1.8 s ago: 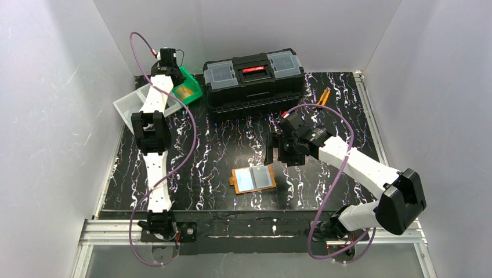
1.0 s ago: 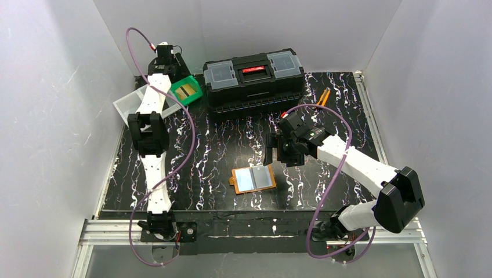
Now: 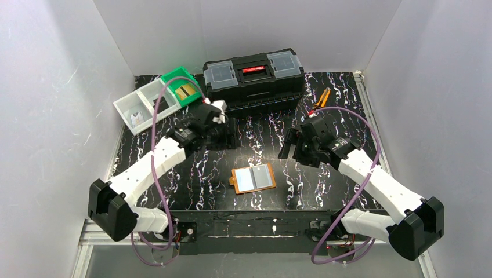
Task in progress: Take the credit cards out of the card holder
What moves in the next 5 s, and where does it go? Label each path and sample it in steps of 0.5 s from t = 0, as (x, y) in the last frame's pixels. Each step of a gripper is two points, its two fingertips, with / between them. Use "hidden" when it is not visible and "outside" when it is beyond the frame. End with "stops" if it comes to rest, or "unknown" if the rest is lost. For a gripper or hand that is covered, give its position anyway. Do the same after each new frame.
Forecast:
robot's left gripper: (226, 146)/(240, 145) (247, 176)/(261, 180) (256, 176)/(270, 181) (257, 179)/(265, 182) (259, 181)/(259, 181) (255, 185)/(255, 185) (260, 186)/(260, 186) (260, 186)/(261, 187) (246, 176)/(249, 177) (234, 181)/(234, 181) (233, 181)/(233, 181)
robot's right gripper: (279, 155)/(300, 162) (288, 162)/(308, 173) (291, 164)/(309, 175) (288, 164)/(307, 175) (283, 165)/(299, 175) (269, 173)/(279, 179) (261, 173)/(269, 177) (264, 175)/(264, 175) (263, 175)/(263, 175) (257, 174)/(260, 176) (245, 179)/(253, 182)

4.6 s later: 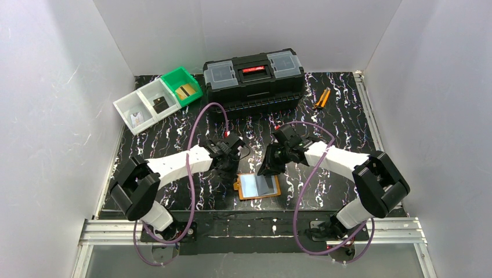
robot's left gripper: (234, 180)/(234, 180) (234, 182)/(234, 182) (229, 173)/(230, 173) (244, 175)/(246, 175) (259, 179)/(262, 178) (258, 183)/(261, 183) (260, 184)/(262, 183) (258, 184)/(258, 184) (256, 185)/(257, 184) (256, 184)/(256, 184) (252, 182)/(252, 182)
robot's right gripper: (258, 174)/(261, 175) (247, 178)/(254, 181) (240, 178)/(252, 184) (251, 163)/(265, 169) (268, 179)/(272, 180) (269, 183)/(272, 183) (268, 185)/(271, 186) stops

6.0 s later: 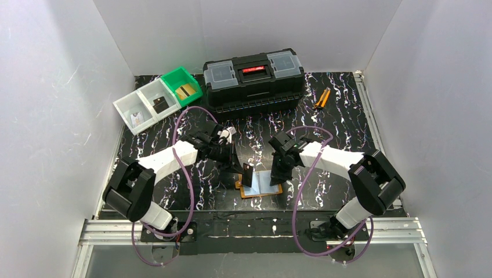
black credit card: (248, 175) (232, 154) (209, 130) (185, 112) hidden hidden (163, 103) stops
robot's left gripper: (243, 172)/(243, 172) (236, 158)/(236, 158) (202, 125)/(202, 125) (171, 99)/(171, 99) (160, 91)/(160, 91) (151, 95)/(159, 93) (161, 96)/(173, 91) (211, 138)/(225, 137) (245, 172)/(259, 176) (262, 183)/(274, 188) (263, 184)/(272, 189)
robot's right gripper: (271, 183)/(272, 184) (257, 158)/(277, 163) (264, 157)/(285, 161) (267, 159)/(288, 162) (266, 160)/(287, 163) (265, 162)/(286, 165) (267, 162)/(288, 165) (280, 163)/(300, 170) (287, 167)/(305, 178) (293, 166)/(310, 179) (293, 169)/(310, 182)

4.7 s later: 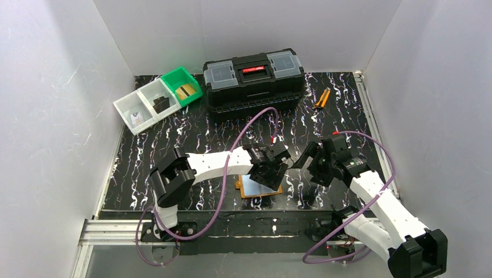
robot's left gripper: (263, 183)/(274, 188) (263, 184)/(272, 189) (267, 185)/(267, 185) (263, 185)/(263, 185) (264, 185)/(264, 185) (263, 185)/(263, 185) (263, 185)/(263, 185) (263, 186)/(263, 186) (263, 186)/(263, 186) (258, 182)/(263, 183) (242, 182)/(243, 182)
robot's right gripper: (293, 165)/(311, 178) (293, 170)/(310, 182) (290, 173)/(306, 185) (280, 179)/(290, 185) (276, 183)/(280, 186) (275, 184)/(278, 186) (274, 186)/(277, 187) (274, 185)/(275, 186) (272, 185)/(275, 187) (273, 184)/(273, 184) (270, 177)/(270, 177)

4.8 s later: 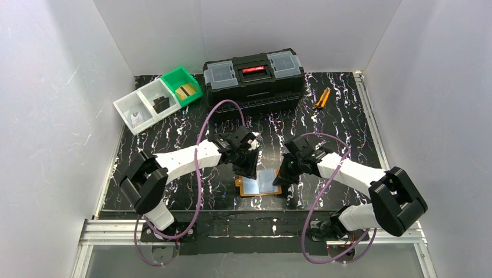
robot's left gripper: (252, 177)/(256, 178) (243, 184)/(243, 184) (241, 182)/(241, 182) (242, 177)/(242, 177) (261, 175)/(265, 175) (271, 177)/(275, 177) (267, 179)/(271, 179) stops
robot's right gripper: (274, 183)/(274, 183) (265, 175)/(265, 175) (256, 183)/(256, 183) (247, 176)/(258, 180) (271, 173)/(279, 177) (278, 178)/(281, 179) (278, 180)/(282, 181) (275, 182)/(279, 183) (273, 181)/(279, 183) (279, 180)/(285, 182) (280, 183)/(281, 184)

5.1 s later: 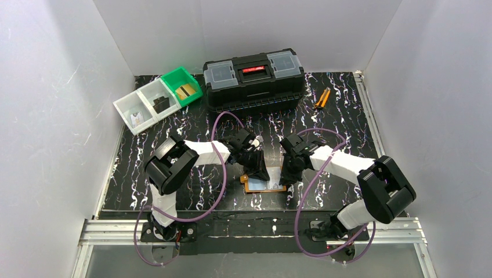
white credit card: (274, 178) (273, 178) (272, 178) (270, 178) (269, 178) (268, 178) (268, 178) (266, 178) (262, 178) (257, 178) (254, 178)
robot's left gripper: (267, 180)/(269, 180) (267, 180)/(268, 180) (267, 179)/(267, 179) (264, 180)/(264, 180) (262, 180)/(262, 180) (262, 182)/(264, 181) (264, 182)/(264, 182) (259, 180)/(259, 180) (254, 181)/(254, 181) (249, 180)/(249, 180) (245, 177)/(245, 177)

